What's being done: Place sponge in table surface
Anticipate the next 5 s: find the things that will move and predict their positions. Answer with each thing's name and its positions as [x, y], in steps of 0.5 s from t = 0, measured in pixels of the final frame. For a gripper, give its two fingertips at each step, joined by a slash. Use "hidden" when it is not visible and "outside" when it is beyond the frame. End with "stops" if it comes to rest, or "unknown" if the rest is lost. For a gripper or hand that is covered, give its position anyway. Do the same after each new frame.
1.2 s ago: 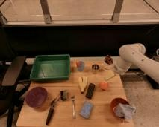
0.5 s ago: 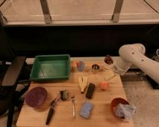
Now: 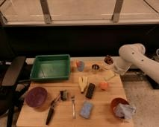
black rectangular bar: [90, 91] [90, 91] [90, 91] [90, 91] [90, 91] [90, 91] [90, 91] [90, 91] hidden [95, 92] [96, 92]
robot's right gripper: [106, 81]/[119, 75] [106, 81]/[119, 75] [106, 81]/[119, 75] [105, 83]/[118, 77] [99, 96]/[111, 88] [92, 106]/[101, 95] [90, 108]/[99, 96] [84, 110]/[93, 98] [82, 113]/[90, 101] [84, 111]/[88, 105] [88, 106]/[88, 105]

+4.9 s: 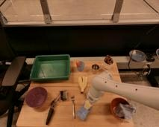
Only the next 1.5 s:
blue sponge: [84, 112] [85, 104] [87, 98] [89, 103]
black rectangular bar: [96, 92] [96, 92] [95, 92] [93, 93]
robot's right gripper: [87, 107]/[88, 106] [89, 100]/[89, 99] [91, 92]/[92, 91] [93, 97]/[94, 97]

